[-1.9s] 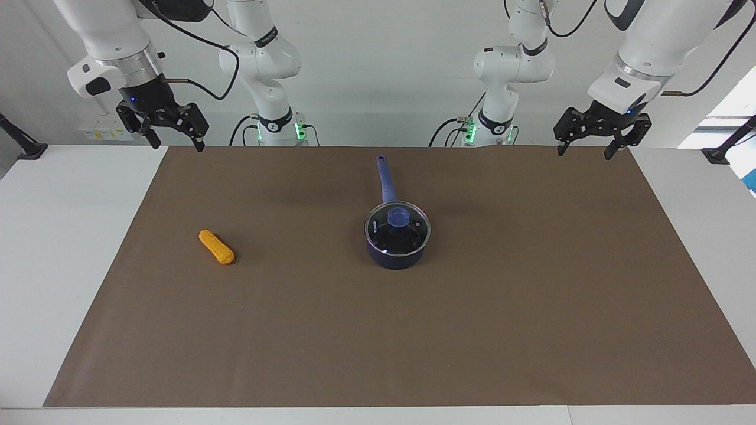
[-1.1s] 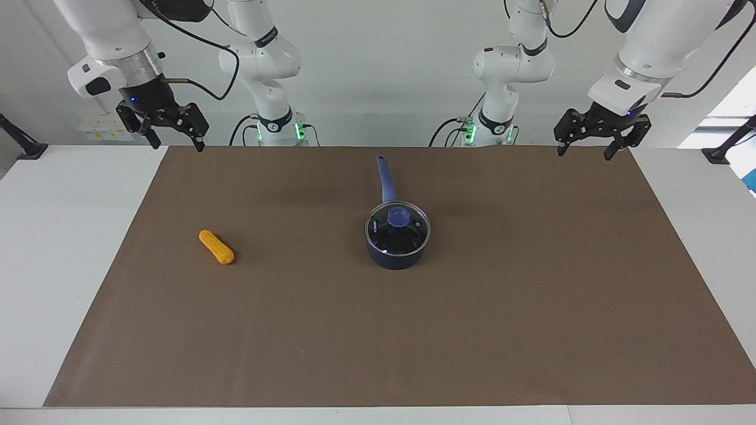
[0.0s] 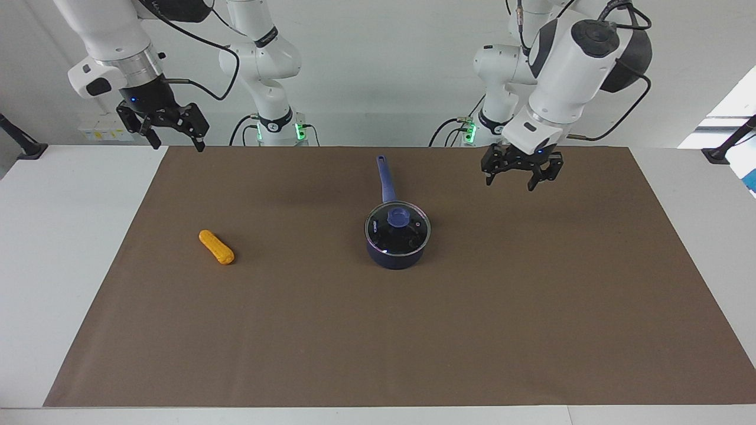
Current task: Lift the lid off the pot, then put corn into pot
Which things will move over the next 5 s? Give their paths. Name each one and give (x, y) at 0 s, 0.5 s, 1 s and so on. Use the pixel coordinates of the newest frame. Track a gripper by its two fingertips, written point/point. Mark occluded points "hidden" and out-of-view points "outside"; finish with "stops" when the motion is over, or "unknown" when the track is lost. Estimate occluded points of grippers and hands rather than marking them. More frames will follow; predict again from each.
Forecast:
glass lid with blue knob: (397, 228) (397, 228) (397, 228) (397, 228) (397, 228) (400, 228) (405, 225) (416, 216) (468, 207) (535, 210) (586, 207)
yellow corn cob: (216, 247) (216, 247) (216, 247) (216, 247) (216, 247) (216, 247) (216, 249) (209, 249) (228, 223) (286, 207) (362, 210)
robot's left gripper: (490, 183)/(529, 188) (430, 199)/(466, 202) (385, 212)/(418, 213) (383, 216)/(417, 217) (385, 222)/(413, 223) (392, 226)/(410, 226) (396, 222)/(412, 222) (405, 212)/(422, 212) (458, 201)/(476, 202) (525, 205)/(545, 206) (580, 203)/(600, 205)
robot's right gripper: (159, 146)/(200, 149) (162, 159)/(204, 152) (177, 214)/(212, 196) (192, 249)/(220, 228) (199, 255)/(225, 234) (202, 258)/(226, 239) (212, 255)/(222, 247) (205, 254)/(217, 248) (225, 223)/(239, 219) (282, 204)/(297, 202) (360, 207)/(374, 207)

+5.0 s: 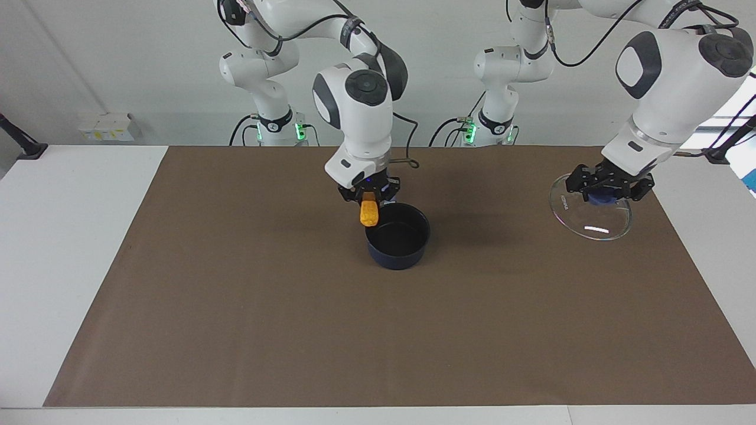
glass lid with blue knob: (591, 207) (588, 213) (569, 234) (558, 239) stops
yellow corn cob: (369, 210) (396, 229) (399, 235) (395, 237) (393, 238) stops
robot's left gripper: (583, 202)/(602, 205) (580, 211)/(597, 213) (564, 233)/(579, 234) (552, 237)/(566, 238) (550, 238)/(565, 239) (545, 236)/(576, 238) (554, 234)/(587, 235) (569, 218)/(606, 220) (583, 191)/(623, 193) (591, 167)/(632, 170) (595, 162)/(637, 164)
robot's right gripper: (364, 208)/(378, 208) (390, 227)/(403, 226) (392, 233)/(405, 233) (389, 236)/(401, 235) (382, 233)/(409, 232) (343, 227)/(380, 226) (269, 201)/(310, 201) (206, 153)/(250, 156) (169, 128)/(215, 129) (176, 137)/(220, 138) (171, 138)/(215, 140)

